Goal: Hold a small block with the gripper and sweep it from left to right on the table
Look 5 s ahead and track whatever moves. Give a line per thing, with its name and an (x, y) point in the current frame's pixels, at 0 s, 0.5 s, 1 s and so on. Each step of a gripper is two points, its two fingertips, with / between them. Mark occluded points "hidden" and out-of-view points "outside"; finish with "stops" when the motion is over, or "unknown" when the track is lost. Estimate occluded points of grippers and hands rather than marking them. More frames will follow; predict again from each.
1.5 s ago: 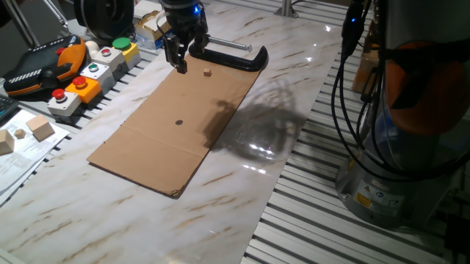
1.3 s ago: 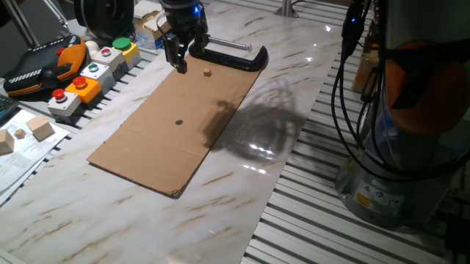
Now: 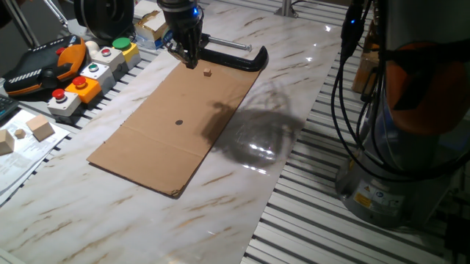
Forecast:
gripper: (192, 65)/(192, 65) (193, 66)/(193, 66) (196, 68)/(196, 68) (200, 71)/(200, 71) (203, 73)/(203, 73) (205, 75)/(205, 75) stops

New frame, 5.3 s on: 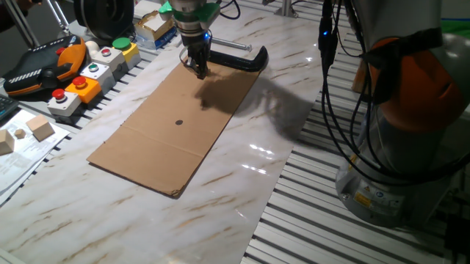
gripper: (202, 77)/(202, 77) (203, 75)/(203, 75) (202, 72)/(202, 72) (203, 70)/(203, 70) (202, 74)/(208, 65) (205, 75)/(213, 63) (205, 77)/(212, 65) (205, 77)/(211, 66) stops

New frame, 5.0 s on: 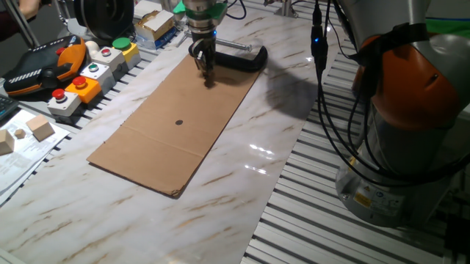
small wooden block: (207, 73) (207, 73) (207, 73) (207, 73) (206, 73) (205, 75) (204, 77) (203, 78) (202, 80) (200, 82) (199, 83)
gripper: (207, 76)/(210, 69) (208, 74)/(209, 71) (207, 75)/(209, 71) (207, 75)/(209, 72) (206, 76)/(209, 73) (206, 76)/(208, 73) (204, 77)/(206, 74) (203, 79)/(205, 75) (201, 80)/(204, 76) (200, 81)/(202, 78) (199, 83)/(201, 80)

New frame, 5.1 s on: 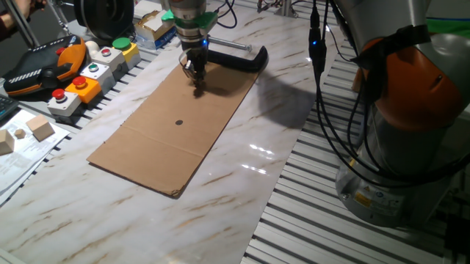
small wooden block: (198, 84) (197, 86) (195, 87) (194, 89) (192, 91) (191, 93) (189, 94) (188, 96) (187, 98) stops
gripper: (198, 83)/(201, 80) (197, 84)/(200, 81) (196, 85)/(198, 82) (194, 87)/(197, 84) (192, 90)/(195, 86) (191, 91)/(194, 87) (190, 92)/(193, 89) (189, 94)/(191, 91) (187, 97)/(190, 93) stops

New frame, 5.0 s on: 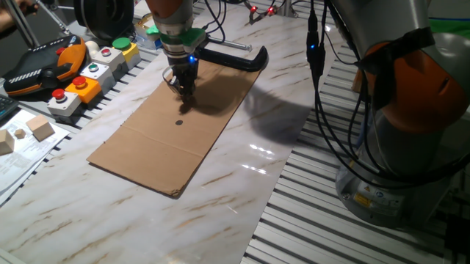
small wooden block: (186, 100) (185, 101) (185, 101) (186, 100) (186, 100) (185, 101) (184, 102) (182, 104) (181, 105) (179, 107) (177, 109)
gripper: (186, 98)/(190, 95) (186, 98)/(190, 95) (186, 98)/(190, 95) (186, 98)/(190, 95) (186, 98)/(190, 95) (186, 98)/(189, 95) (184, 100)/(188, 96) (183, 101)/(186, 97) (182, 102)/(185, 98) (180, 104)/(183, 100) (178, 105)/(181, 101)

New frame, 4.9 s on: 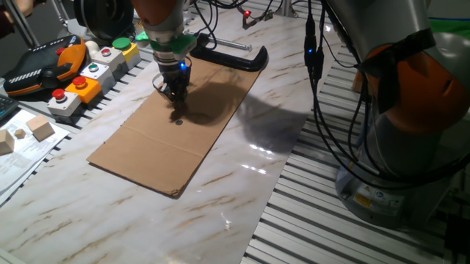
small wooden block: (178, 109) (176, 109) (172, 112) (170, 114) (168, 116) (167, 117) (164, 121) (162, 123) (160, 126) (158, 128) (156, 130)
gripper: (178, 105)/(182, 101) (176, 106)/(179, 103) (172, 108)/(176, 104) (170, 111)/(174, 107) (168, 113)/(172, 109) (166, 115)/(170, 111) (163, 118)/(167, 114) (161, 121)/(165, 117) (160, 123)/(164, 119) (158, 126)/(162, 122) (156, 128)/(160, 124)

